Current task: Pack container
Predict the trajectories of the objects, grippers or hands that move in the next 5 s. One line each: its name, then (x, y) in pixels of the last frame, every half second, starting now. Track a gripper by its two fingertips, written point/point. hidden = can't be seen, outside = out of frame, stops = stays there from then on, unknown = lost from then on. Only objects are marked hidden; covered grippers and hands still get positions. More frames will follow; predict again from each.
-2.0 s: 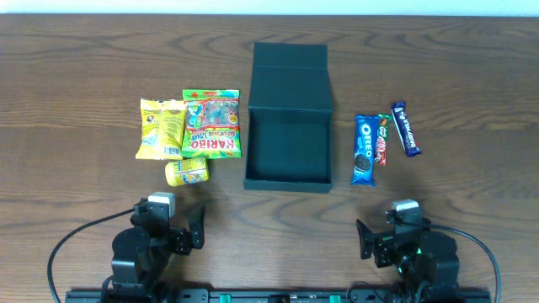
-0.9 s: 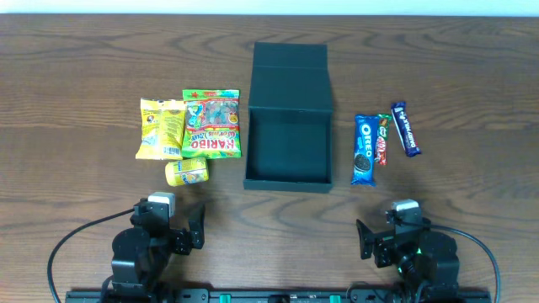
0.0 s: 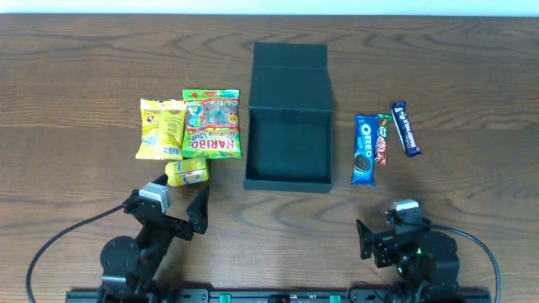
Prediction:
green Haribo candy bag: (211, 124) (211, 124) (211, 124) (213, 122) (214, 118) (217, 122) (218, 127) (219, 126) (222, 114) (234, 108) (276, 128)
robot's left gripper: (168, 174)/(208, 187) (172, 128)/(212, 138) (187, 112)/(221, 119) (204, 122)/(222, 127) (213, 121)/(214, 121) (242, 100)/(242, 101) (204, 107)/(244, 110) (208, 119)/(241, 131) (218, 122)/(233, 127) (222, 95)/(229, 97) (277, 131)/(283, 132)

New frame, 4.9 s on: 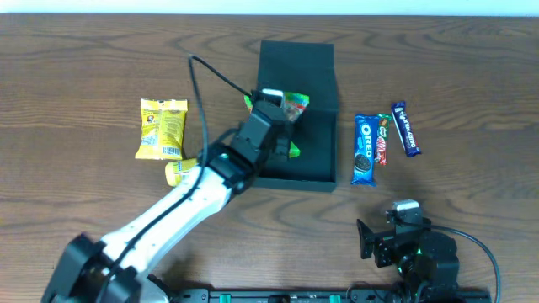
green Haribo candy bag: (275, 123) (282, 146) stops
blue Oreo pack: (365, 150) (365, 150) (365, 150) (365, 150) (365, 150) (365, 150) (365, 150) (365, 150) (353, 141) (341, 132) (328, 123)
robot's left gripper: (277, 126)/(282, 127) (272, 131)/(299, 133) (280, 137)/(292, 140) (271, 137)/(285, 140) (275, 124)/(295, 132) (261, 109)/(290, 119) (236, 109)/(267, 115) (236, 117)/(267, 123) stops
robot's right gripper: (359, 222)/(400, 213) (359, 222)/(400, 213) (359, 222)/(400, 213) (359, 222)/(400, 213) (360, 221)/(401, 212) (348, 196)/(380, 183) (348, 162)/(379, 164) (345, 142)/(372, 146) (352, 148)/(374, 152) (358, 146)/(371, 148) (321, 123)/(334, 123)

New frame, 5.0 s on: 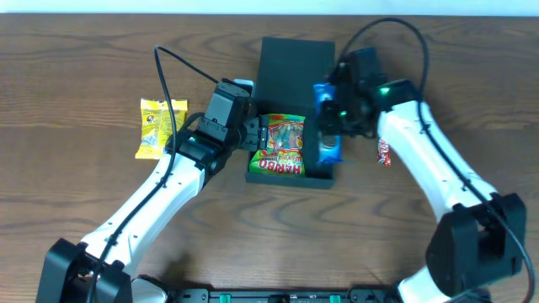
blue Oreo pack: (328, 123) (319, 140) (315, 147) (315, 148) (314, 143) (313, 141) (312, 141) stops
robot's left gripper: (235, 117)/(267, 124) (234, 120)/(266, 126) (232, 125)/(262, 131) (249, 138)/(250, 138) (253, 144)/(253, 144) (251, 145)/(252, 145) (238, 149)/(263, 146) (223, 122)/(258, 124) (156, 119)/(195, 120) (146, 134)/(179, 137) (162, 131)/(163, 131)
robot's right gripper: (321, 123)/(334, 123) (304, 131)/(328, 133) (320, 127)/(337, 129) (345, 136)/(345, 136) (337, 139)/(337, 139) (340, 143)/(340, 143) (334, 154)/(334, 154) (331, 164)/(331, 164) stops

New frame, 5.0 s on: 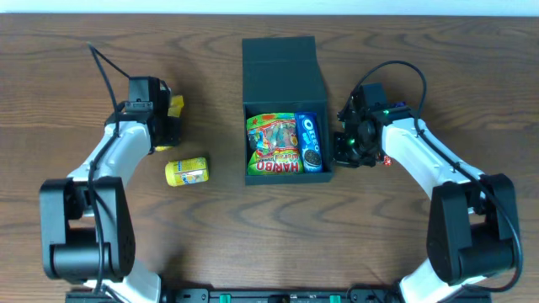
yellow snack bag: (158, 123) (215, 89) (272, 125) (273, 130) (274, 135) stops
small yellow candy tub: (187, 172) (187, 172) (187, 172) hidden hidden hidden (187, 172) (187, 172) (186, 176) (189, 158) hidden
robot's left gripper: (162, 131)/(163, 131) (214, 108)/(215, 108) (274, 140)/(275, 140) (250, 124)/(279, 128) (164, 166)/(197, 156) (192, 189)/(215, 156) (186, 198)/(195, 157) (185, 192)/(188, 153) (189, 189)/(193, 165) (174, 185)/(185, 166) (252, 110)/(275, 110)
robot's right gripper: (331, 161)/(331, 161) (357, 159)/(357, 159) (358, 162)/(358, 162) (358, 162)/(358, 162) (358, 163)/(358, 163) (358, 163)/(358, 163) (357, 163)/(358, 163) (357, 163)/(359, 163) (357, 163)/(359, 164) (358, 162)/(361, 162) (379, 159)/(380, 159)

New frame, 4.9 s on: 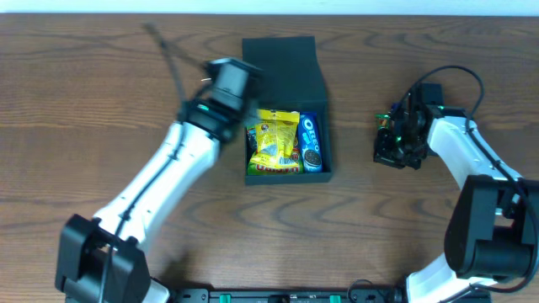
red and green KitKat bar: (382, 140) (382, 140) (382, 140) (382, 140) (382, 140) (382, 140) (384, 140) (385, 139) (351, 133) (324, 133) (321, 136)
robot's left gripper: (225, 107)/(247, 103) (289, 138)/(309, 146) (292, 144)/(313, 149) (276, 129)/(316, 137) (206, 112)/(240, 105) (200, 117)/(240, 108) stops
robot's right gripper: (375, 159)/(377, 159) (382, 159)/(384, 160) (382, 159)/(384, 160) (382, 159)/(384, 159) (375, 145)/(378, 147) (385, 136)/(397, 139) (380, 139)/(393, 142) (383, 142)/(388, 144) (345, 124)/(350, 124) (316, 134)/(331, 133) (320, 135)/(320, 135)

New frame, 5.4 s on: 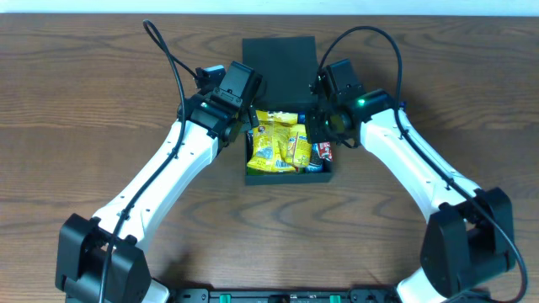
dark blue Dairy Milk bar: (406, 129) (406, 129) (406, 129) (406, 129) (405, 129) (404, 130) (401, 130) (359, 122) (321, 123) (312, 133) (312, 133)
robot's left gripper: (202, 119)/(242, 110) (202, 119)/(242, 110) (202, 119)/(242, 110) (202, 119)/(242, 111) (203, 122)/(243, 113) (205, 123)/(245, 114) (205, 123)/(245, 114) (205, 122)/(245, 114) (205, 123)/(245, 115) (193, 133)/(234, 126) (187, 156)/(233, 152)
robot's right gripper: (314, 130)/(314, 130) (320, 132)/(320, 132) (315, 131)/(315, 131) (307, 131)/(307, 131) (403, 99)/(406, 100) (396, 125)/(413, 125) (397, 134)/(402, 134) (370, 105)/(374, 104) (314, 127)/(320, 127) (335, 128)/(356, 128) (351, 156)/(383, 155)

